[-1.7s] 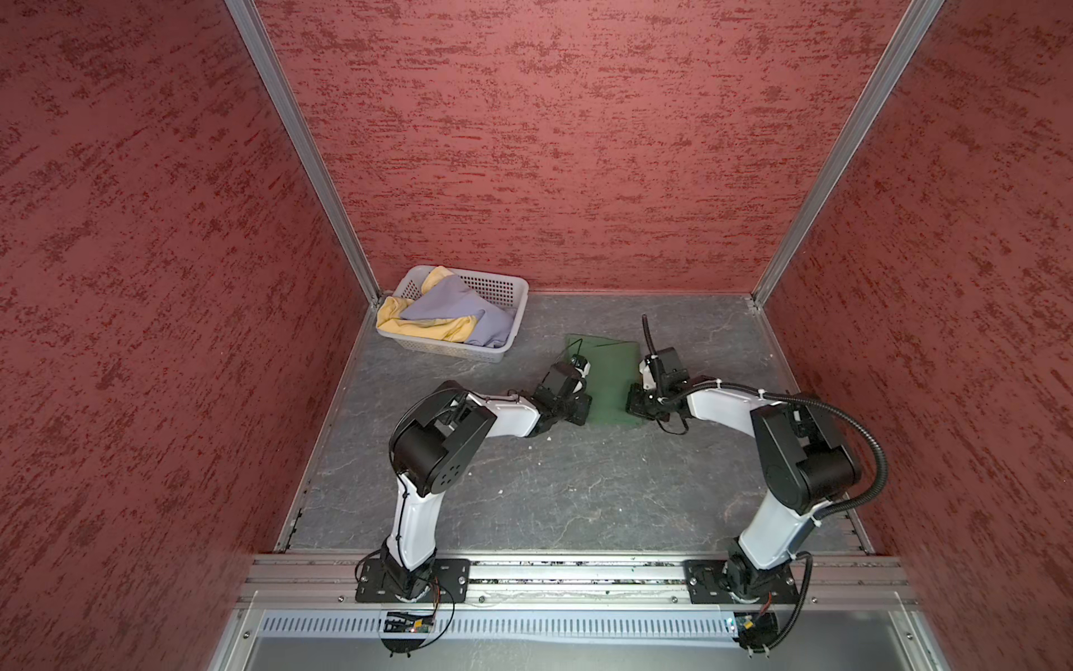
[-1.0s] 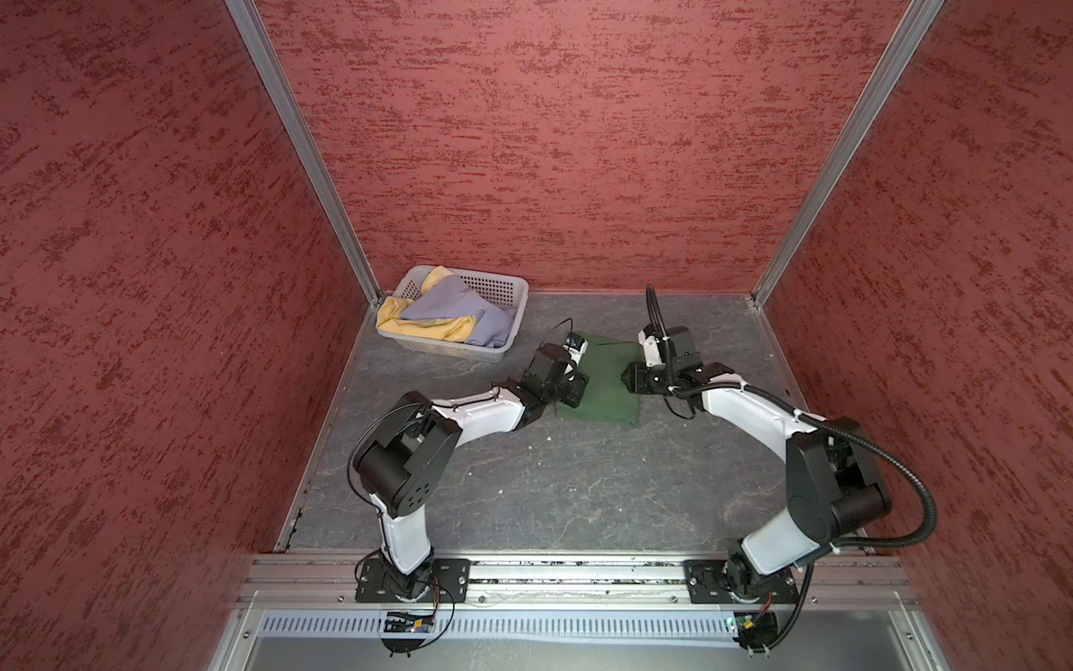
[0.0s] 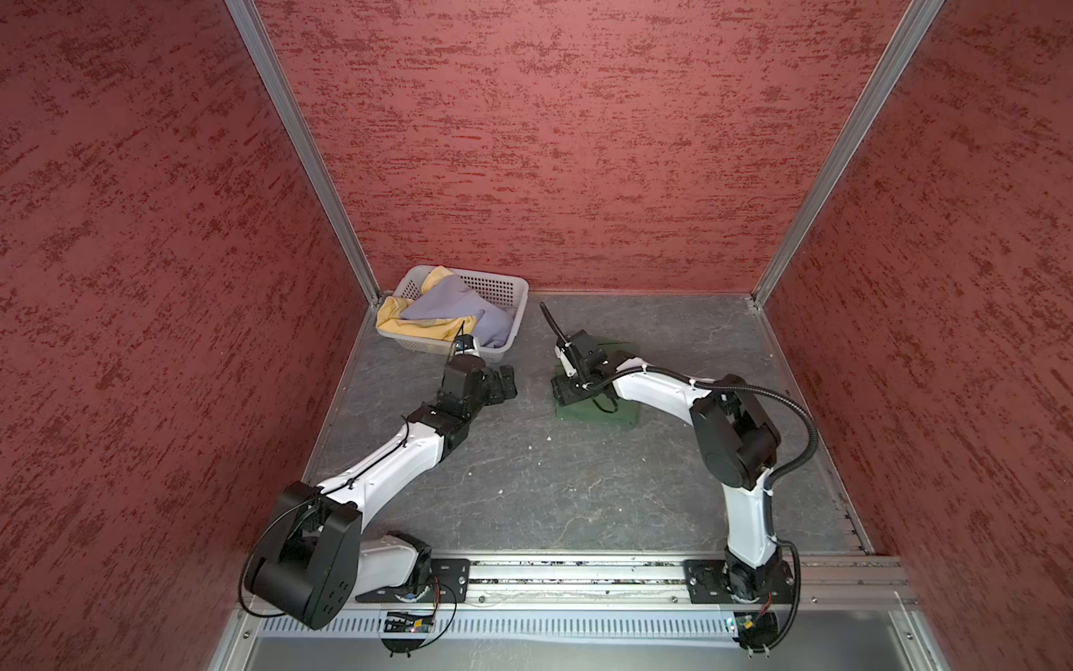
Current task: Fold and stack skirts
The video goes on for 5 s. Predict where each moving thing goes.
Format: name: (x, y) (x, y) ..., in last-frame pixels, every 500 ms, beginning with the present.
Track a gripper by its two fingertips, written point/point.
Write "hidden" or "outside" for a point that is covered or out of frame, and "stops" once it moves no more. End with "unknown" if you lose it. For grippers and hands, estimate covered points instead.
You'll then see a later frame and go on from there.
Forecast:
green skirt: (600, 381) (632, 369) (665, 358) (690, 345) stops
lavender skirt: (463, 309) (463, 309) (463, 309) (463, 309) (463, 309) (463, 309) (464, 311) (464, 312) (473, 312) (495, 307) (510, 296)
yellow skirt: (426, 314) (426, 314) (426, 314) (426, 314) (426, 314) (426, 314) (426, 314) (426, 314) (429, 314) (454, 318) (469, 320)
robot's left gripper: (473, 377)/(512, 370) (469, 379)/(506, 371) (470, 379)/(507, 370) (471, 380)/(508, 371) (472, 368)/(510, 359) (448, 335)/(488, 326) (445, 309)/(483, 302) (463, 310)/(481, 306) (477, 302)/(478, 302) (492, 269)/(492, 269) (504, 258)/(504, 258)
robot's right gripper: (556, 393)/(579, 385) (575, 401)/(595, 392) (632, 380)/(652, 370) (661, 369)/(680, 356) (654, 364)/(686, 350) (663, 324)/(698, 326) (655, 332)/(691, 336) (650, 345)/(685, 350) (647, 349)/(681, 353) (641, 354)/(675, 359) (639, 355)/(673, 359)

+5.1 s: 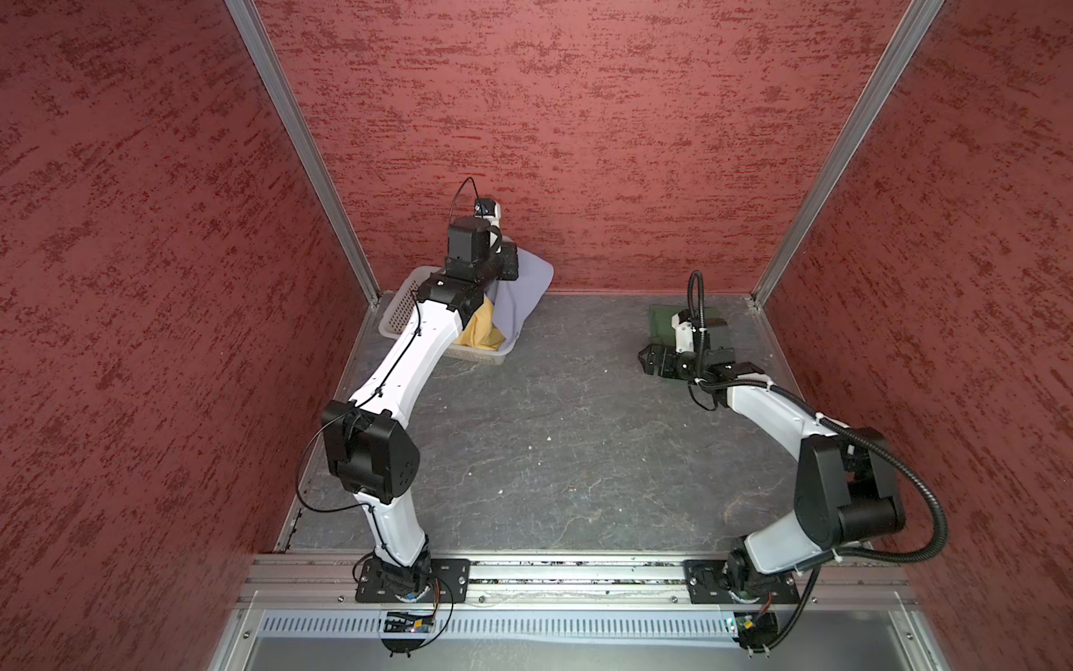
lavender skirt: (513, 294) (585, 317) (587, 361) (590, 404) (592, 448) (590, 442) (587, 428) (570, 396) (573, 401) stops
robot's left gripper: (507, 247)/(508, 247) (573, 255)/(574, 255) (577, 374)/(578, 375) (561, 387)/(562, 387) (569, 394)/(570, 394) (566, 395)/(569, 396) (557, 356)/(559, 357) (583, 317)/(588, 320) (556, 356)/(580, 372) (551, 366)/(575, 386) (563, 392)/(563, 393)
robot's right gripper: (639, 355)/(673, 359) (644, 357)/(678, 363) (653, 360)/(690, 366) (626, 368)/(661, 368) (594, 370)/(626, 367) (596, 374)/(610, 373) (609, 366)/(610, 366) (612, 400)/(616, 400) (602, 393)/(620, 392) (621, 377)/(643, 373) (622, 348)/(646, 341)

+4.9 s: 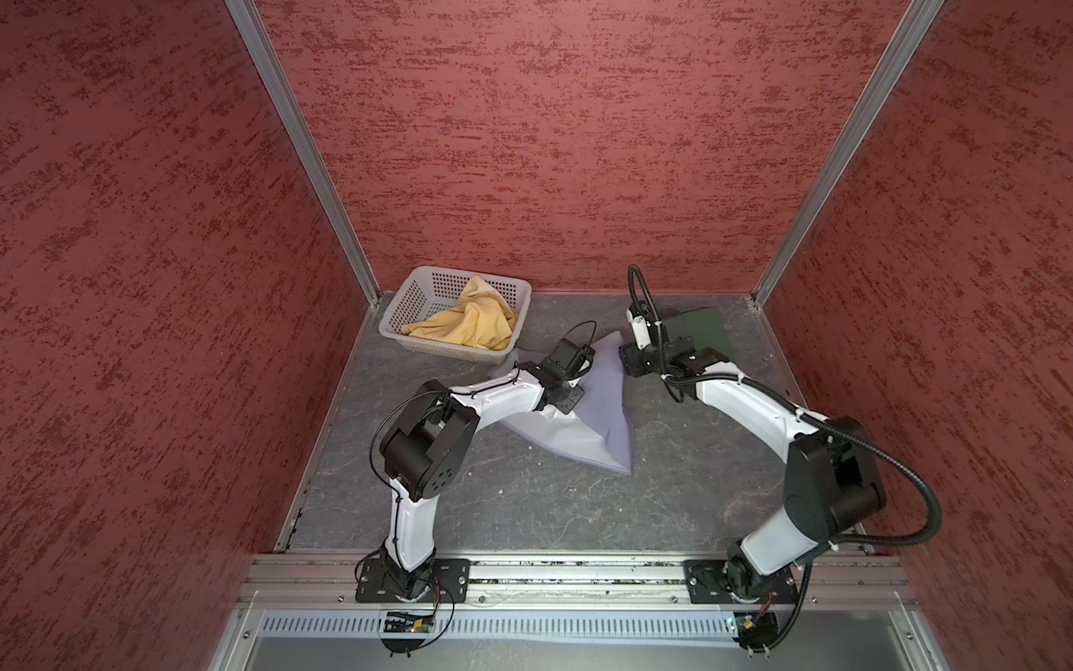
lavender skirt: (573, 404) (566, 407) (559, 410) (552, 413) (553, 417) (549, 417) (543, 415) (534, 413) (538, 410) (554, 404) (570, 398)
robot's left gripper: (564, 390)/(565, 390) (550, 394)/(551, 394) (508, 386)/(508, 386) (508, 397)/(508, 397) (523, 395)/(523, 395) (521, 391)/(521, 391) (498, 374)/(499, 374) (478, 383)/(479, 383) (477, 387)/(477, 387) (505, 373)/(505, 373) (524, 334)/(525, 334)
robot's right gripper: (623, 353)/(648, 345) (608, 340)/(632, 335) (602, 341)/(626, 337) (596, 350)/(613, 336) (576, 360)/(587, 341) (575, 361)/(575, 361) (585, 346)/(597, 335) (586, 365)/(605, 360) (580, 370)/(587, 370) (606, 361)/(607, 361) (666, 366)/(667, 366)

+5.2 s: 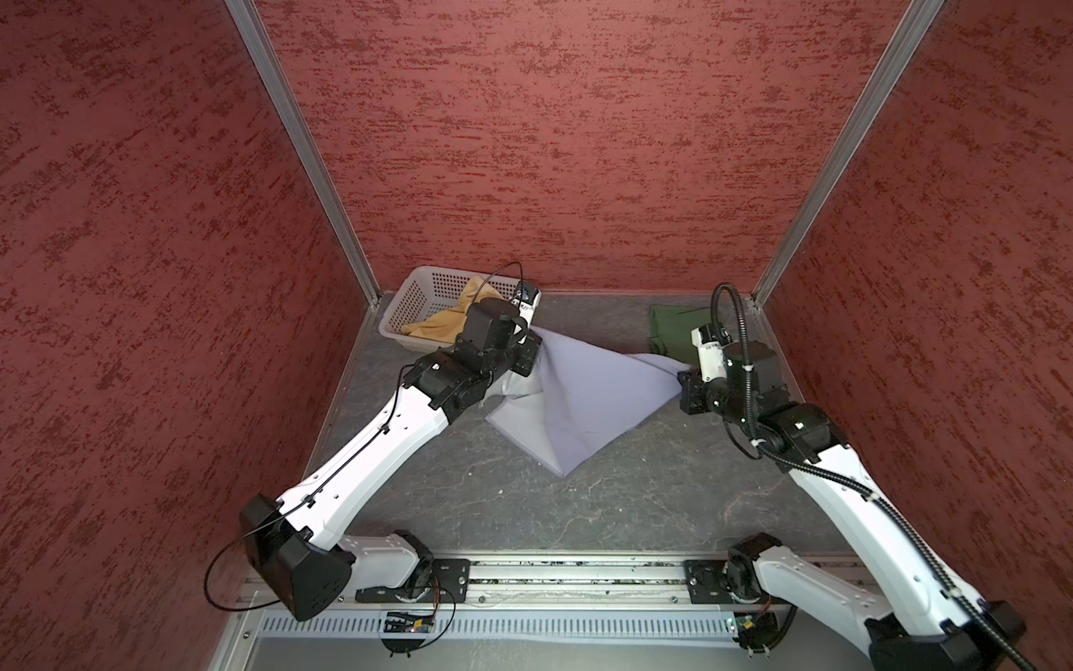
robot's left gripper: (527, 331)/(527, 331) (527, 352)/(527, 352) (519, 359)/(550, 374) (542, 393)/(565, 421) (558, 415)/(572, 449) (568, 425)/(575, 445) (569, 427)/(569, 428) (558, 338)/(559, 338) (550, 311)/(550, 312) (551, 328)/(551, 328) (549, 329)/(549, 329)
robot's right gripper: (680, 375)/(681, 375) (653, 387)/(654, 387) (643, 384)/(644, 384) (638, 384)/(648, 383) (638, 375)/(660, 372) (649, 372)/(671, 370) (649, 374)/(672, 371) (651, 366)/(673, 359) (635, 378)/(649, 366) (625, 392)/(634, 381) (621, 401)/(630, 392)

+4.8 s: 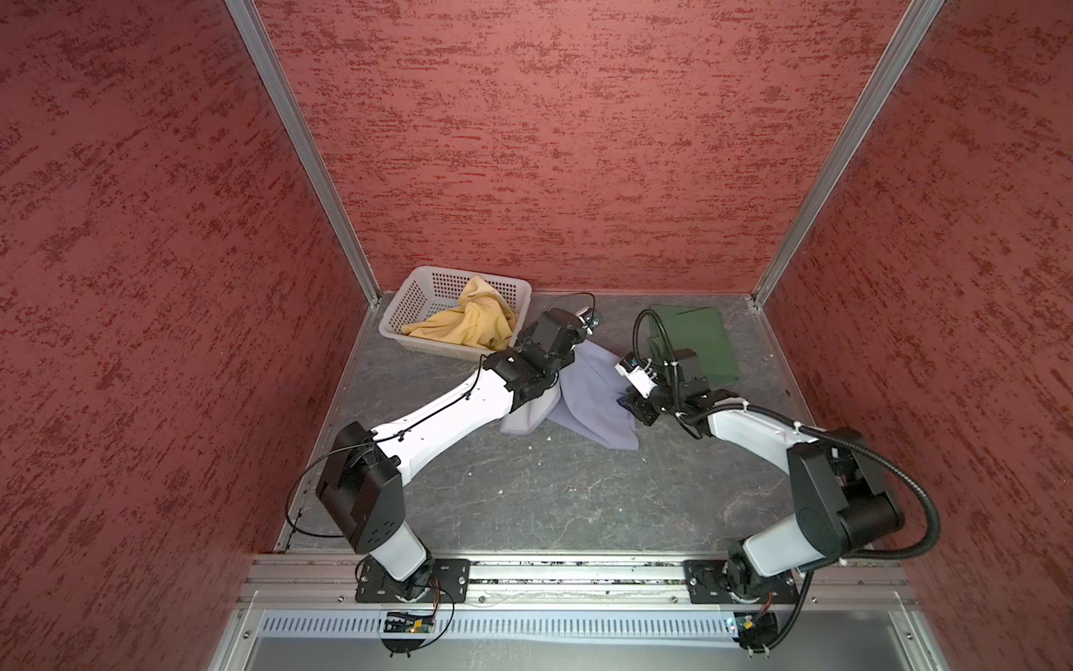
lavender skirt: (577, 394) (577, 394) (576, 389) (580, 357) (593, 350) (595, 377) (597, 414) stops
robot's left gripper: (549, 328)/(550, 328) (548, 328)/(548, 329) (539, 326)/(540, 326) (505, 303)/(505, 304) (497, 300)/(497, 301) (491, 326)/(492, 326) (509, 334)/(509, 335) (539, 334)/(539, 334) (540, 324)/(541, 325) (517, 322)/(544, 343) (540, 354)/(565, 387)
robot's right gripper: (619, 401)/(628, 391) (619, 396)/(626, 389) (625, 391)/(625, 390) (665, 323)/(665, 323) (698, 299)/(699, 299) (719, 327)/(720, 327) (697, 346)/(698, 345) (675, 355)/(675, 355) (663, 348)/(664, 348) (650, 344)/(672, 338) (663, 379)/(681, 362)

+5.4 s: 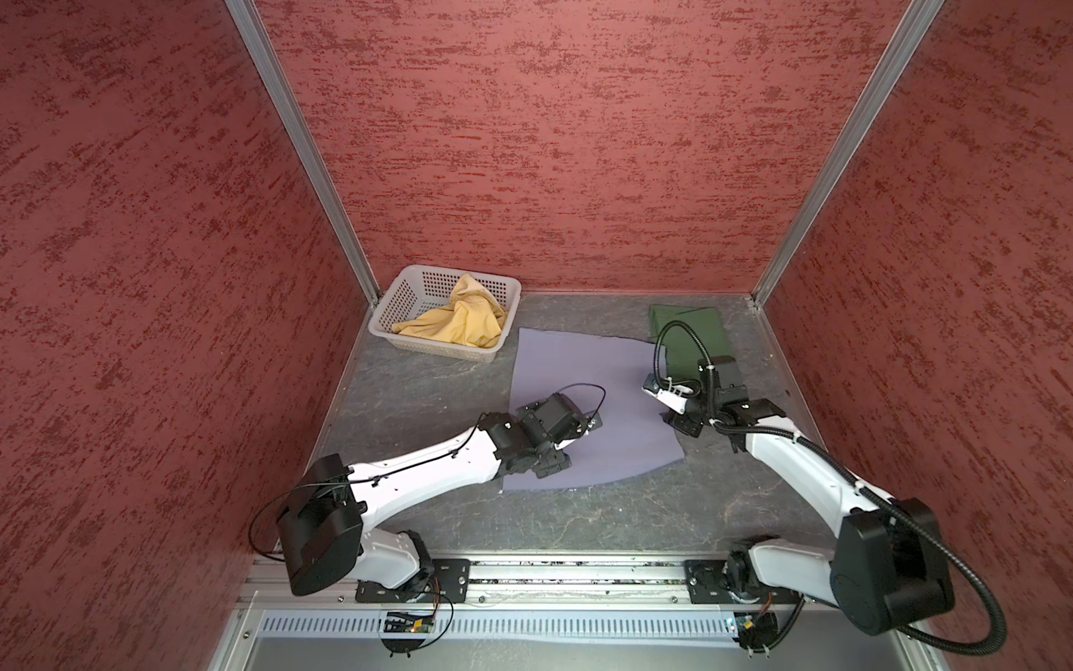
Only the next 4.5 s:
robot's left gripper: (543, 412)/(557, 452) (523, 445)/(533, 482) (517, 448)/(528, 483) (510, 453)/(521, 486) (512, 462)/(521, 493) (514, 476)/(518, 492) (510, 473)/(510, 473) (512, 450)/(512, 450) (502, 435)/(502, 435) (499, 438)/(499, 438)
robot's right gripper: (662, 414)/(671, 392) (671, 440)/(677, 417) (673, 444)/(677, 419) (672, 451)/(675, 426) (671, 453)/(674, 428) (671, 455)/(673, 429) (674, 456)/(674, 430) (670, 476)/(666, 450) (657, 470)/(655, 450) (651, 476)/(648, 460)

